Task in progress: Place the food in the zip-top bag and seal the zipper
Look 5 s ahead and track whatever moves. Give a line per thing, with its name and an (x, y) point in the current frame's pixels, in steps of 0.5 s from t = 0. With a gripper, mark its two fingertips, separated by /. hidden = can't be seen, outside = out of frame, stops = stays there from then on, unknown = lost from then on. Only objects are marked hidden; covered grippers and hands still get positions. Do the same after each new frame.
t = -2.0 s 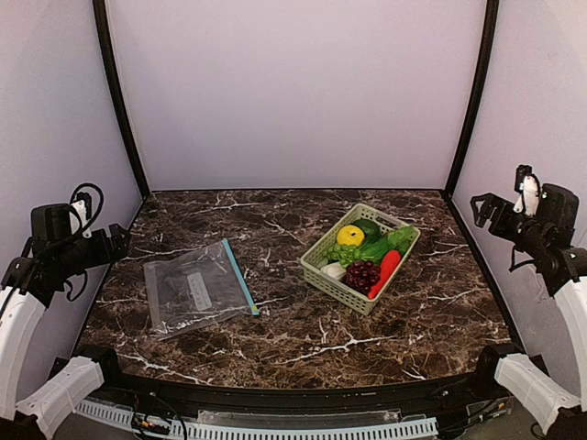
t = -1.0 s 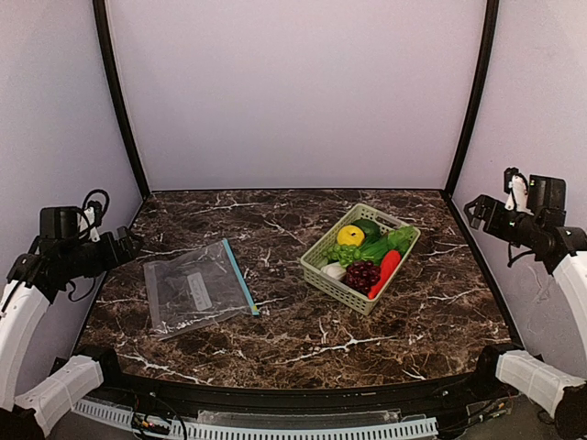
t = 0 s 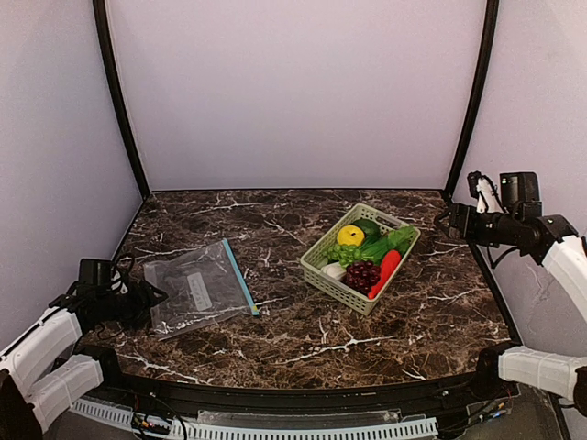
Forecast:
clear zip-top bag with blue zipper: (199, 289) (199, 289) (204, 284) (206, 281) (209, 245) (239, 207) (279, 251) (285, 277) stops
left gripper: (168, 294)/(156, 308) (167, 299)/(160, 306) (167, 293)/(165, 296) (169, 286)/(168, 289) (185, 231)/(184, 234) (224, 182)/(224, 186) (242, 245)/(242, 248) (241, 282)/(241, 284) (240, 286)/(240, 289) stops
right gripper: (435, 219)/(447, 236) (433, 219)/(446, 236) (432, 219)/(445, 236) (430, 219)/(444, 236) (408, 217)/(420, 230) (392, 218)/(403, 228) (391, 229)/(402, 240) (372, 275)/(384, 284) (358, 303)/(369, 313) (347, 317)/(356, 327) (336, 319)/(344, 327)

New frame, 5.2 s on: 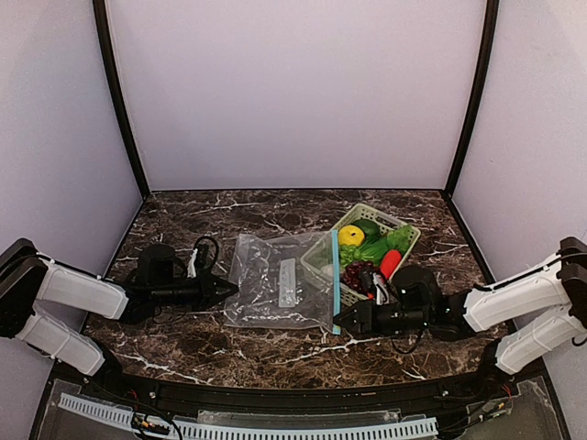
clear zip-top bag with blue zipper: (283, 281) (283, 281) (279, 283) (294, 272) (296, 263) (298, 258) (300, 255) stops
left gripper: (238, 288)/(238, 291) (238, 288)/(238, 291) (236, 291)/(235, 294) (213, 248)/(210, 254) (267, 284)/(260, 292) (315, 280)/(311, 294) (328, 273)/(324, 284) (333, 271)/(330, 280) (334, 270)/(331, 277) stops
right gripper: (333, 319)/(340, 326) (329, 322)/(334, 327) (327, 319)/(328, 323) (330, 286)/(331, 290) (323, 271)/(324, 275) (321, 262)/(322, 265) (325, 257)/(326, 261) stops

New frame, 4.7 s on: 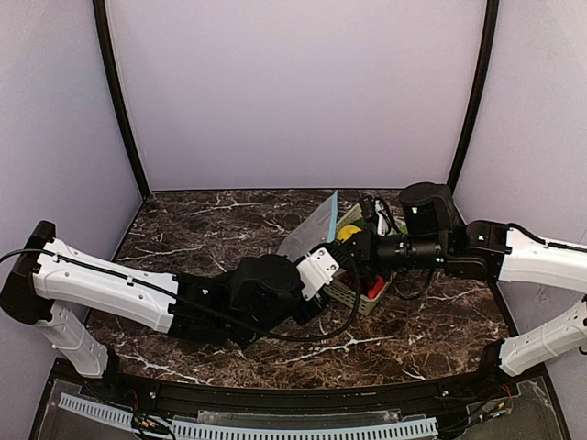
clear zip-top bag with blue zipper: (300, 252) (301, 254) (300, 258) (294, 266) (288, 272) (286, 276) (285, 277) (280, 281) stops
left gripper: (334, 271)/(332, 276) (334, 272)/(333, 276) (334, 273)/(333, 277) (330, 280)/(329, 284) (326, 285)/(326, 289) (324, 287)/(323, 290) (324, 287)/(323, 291) (322, 293)/(321, 297) stops
right gripper: (327, 256)/(328, 259) (328, 256)/(329, 259) (331, 254)/(333, 260) (334, 251)/(340, 262) (337, 255)/(346, 269) (330, 271)/(340, 284) (320, 278)/(329, 288) (320, 281)/(327, 291) stops

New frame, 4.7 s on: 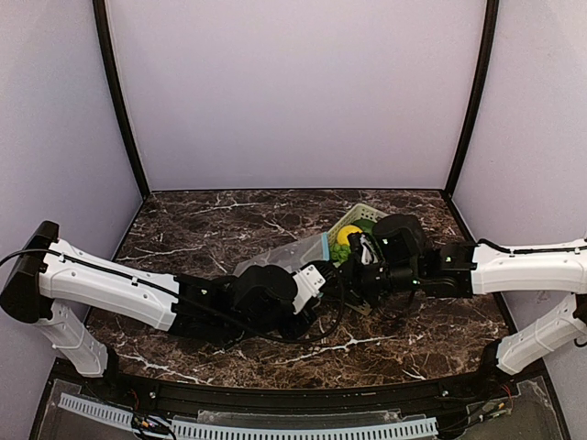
clear zip-top bag with blue zipper: (278, 281) (278, 278) (279, 275) (280, 276) (280, 276) (282, 276) (283, 275) (285, 274) (287, 273) stops
right gripper: (321, 284)/(326, 291) (323, 284)/(326, 290) (325, 284)/(327, 289) (326, 284)/(327, 288) (327, 285)/(328, 289) (328, 284)/(329, 288) (329, 282)/(330, 286) (331, 280)/(332, 283) (332, 277)/(333, 281) (334, 273)/(335, 276) (337, 268)/(338, 271)

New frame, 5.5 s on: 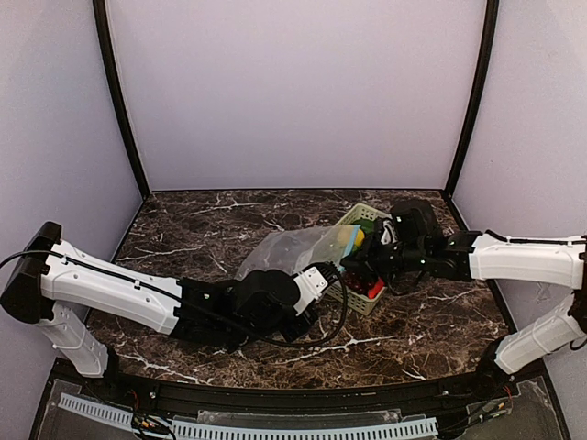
clear zip-top bag with blue zipper: (290, 268) (291, 267) (291, 266) (290, 266) (290, 266) (289, 267) (287, 270) (285, 273) (283, 275) stops
left gripper: (320, 293)/(319, 297) (317, 294)/(316, 298) (315, 296)/(314, 300) (312, 296)/(312, 300) (310, 297)/(309, 301) (310, 298)/(309, 302) (309, 300)/(308, 304) (311, 304)/(310, 308) (310, 306)/(309, 309) (306, 304)/(305, 307) (303, 302)/(302, 305)
right gripper: (340, 261)/(341, 265) (345, 254)/(346, 258) (349, 247)/(350, 250) (353, 241)/(354, 245) (356, 237)/(357, 240) (359, 240)/(363, 246) (361, 248)/(369, 256) (358, 262)/(369, 272) (349, 266)/(360, 276) (344, 262)/(354, 272) (342, 257)/(352, 267)

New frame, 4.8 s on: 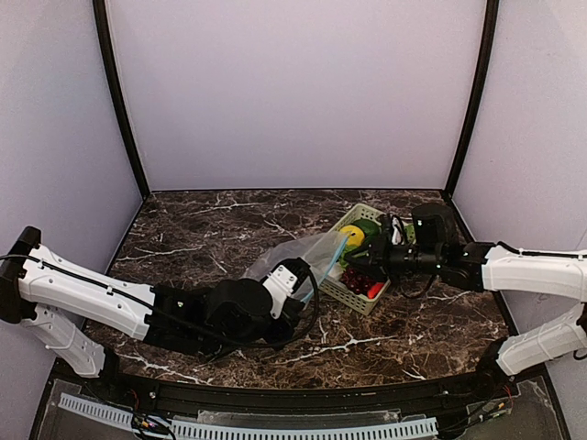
clear zip-top bag with blue zipper: (281, 278) (281, 278) (280, 278) (280, 278) (277, 280) (278, 287) (281, 298) (280, 306) stops
left gripper: (303, 302)/(302, 305) (303, 302)/(302, 305) (303, 302)/(302, 306) (303, 303)/(302, 306) (305, 303)/(303, 308) (310, 310)/(304, 318) (315, 318)/(303, 330) (283, 309)/(275, 331) (287, 319)/(278, 344) (292, 336)/(282, 354) (287, 342)/(280, 356)
right gripper: (343, 257)/(353, 267) (340, 258)/(349, 268) (337, 257)/(344, 265) (335, 256)/(339, 262) (333, 257)/(335, 261) (333, 256)/(335, 259) (334, 253)/(337, 257) (356, 265)/(364, 273) (364, 267)/(374, 277) (364, 268)/(374, 278) (365, 289)/(375, 298)

